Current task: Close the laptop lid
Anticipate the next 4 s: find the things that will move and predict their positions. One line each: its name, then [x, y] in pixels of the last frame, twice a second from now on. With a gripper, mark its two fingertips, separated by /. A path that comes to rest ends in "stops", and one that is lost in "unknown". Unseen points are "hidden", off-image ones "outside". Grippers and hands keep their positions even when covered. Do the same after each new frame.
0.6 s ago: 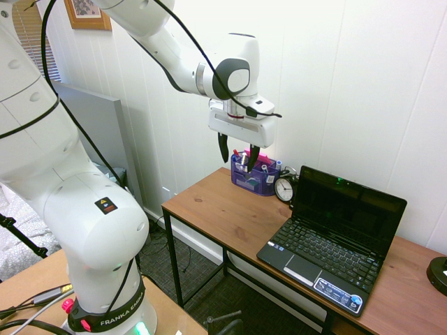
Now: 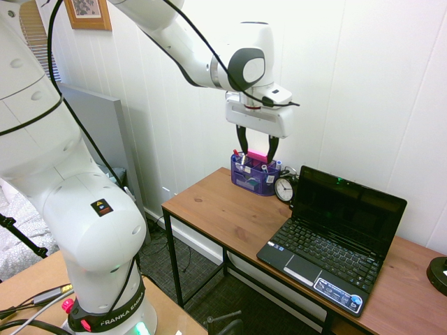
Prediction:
black laptop: [334, 239] [334, 239] [334, 239] [334, 239] [334, 239] [333, 240] [330, 246] [325, 256] [322, 262]
gripper: [272, 160]/[250, 151] [327, 141]/[304, 134] [357, 160]/[334, 150] [366, 173]/[344, 162] [361, 181]/[349, 174] [354, 190]/[351, 188] [347, 200]/[347, 200] [337, 227]/[337, 227] [329, 254]/[329, 254]

